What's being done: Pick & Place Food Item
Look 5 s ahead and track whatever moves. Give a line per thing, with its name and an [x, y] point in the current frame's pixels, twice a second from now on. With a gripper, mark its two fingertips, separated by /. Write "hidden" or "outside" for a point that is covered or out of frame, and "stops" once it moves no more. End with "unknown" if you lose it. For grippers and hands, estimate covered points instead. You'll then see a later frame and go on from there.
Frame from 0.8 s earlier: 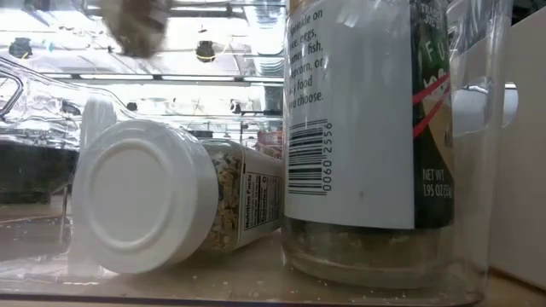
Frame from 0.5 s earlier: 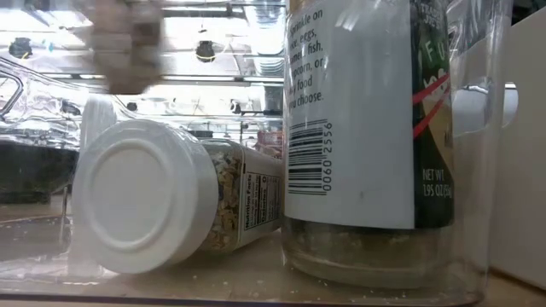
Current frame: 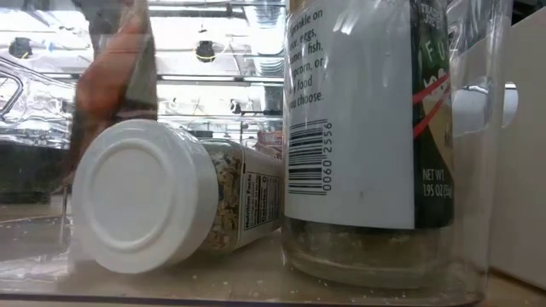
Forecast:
orange and brown snack packet: [111, 104] [109, 129] [128, 124] [128, 125] [109, 130] stops
robot's left gripper: [119, 23]/[119, 23] [134, 76]/[133, 76] [151, 82]/[150, 82] [155, 54]/[136, 47] outside [168, 34]/[164, 30] [187, 67]/[187, 67] [149, 75]/[149, 75] [132, 77]/[132, 77] [127, 70]/[127, 70] [131, 80]/[131, 80]
robot's right gripper: [346, 122]/[344, 131] [345, 122]/[344, 131] [346, 123]/[344, 131] [346, 123]/[344, 131] [353, 133]/[350, 140] [353, 142]/[352, 147] [351, 143]/[351, 148] [342, 131]/[343, 138] [337, 129]/[340, 136] [335, 121]/[335, 129] [335, 88]/[327, 98]

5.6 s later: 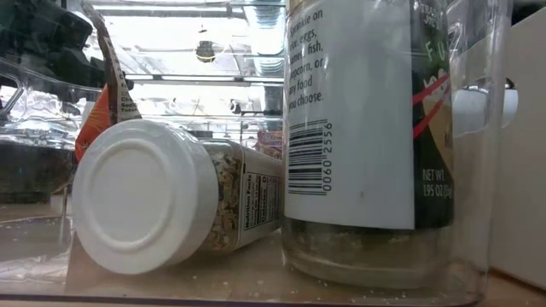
robot's right gripper: [377, 80]/[367, 93] [428, 85]/[414, 98] [436, 75]/[420, 88] stops

